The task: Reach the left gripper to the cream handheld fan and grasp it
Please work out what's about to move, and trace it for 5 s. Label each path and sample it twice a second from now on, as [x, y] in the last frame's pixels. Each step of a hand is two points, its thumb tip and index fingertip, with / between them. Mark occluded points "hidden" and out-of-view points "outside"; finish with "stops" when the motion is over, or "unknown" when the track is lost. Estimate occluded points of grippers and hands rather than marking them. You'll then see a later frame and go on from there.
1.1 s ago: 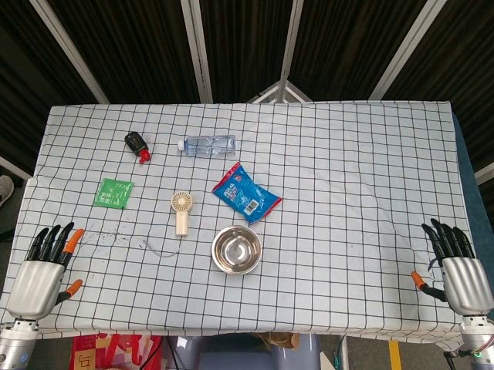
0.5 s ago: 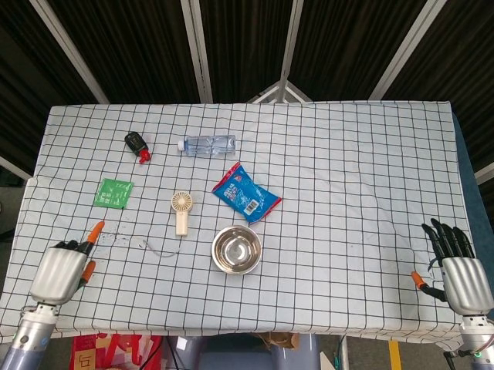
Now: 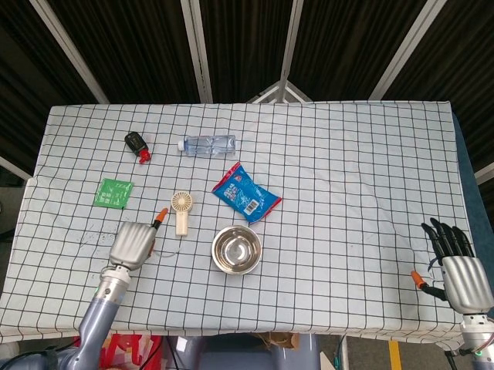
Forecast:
left robot hand: [154, 240]/[166, 209] [162, 239]/[176, 212] [163, 238]/[178, 213] [165, 238]/[180, 213] [164, 236]/[179, 211] [164, 235]/[179, 209] [168, 236]/[181, 210] [168, 237]/[182, 210] [168, 239]/[182, 211] [165, 240]/[179, 213] [164, 241]/[179, 213]

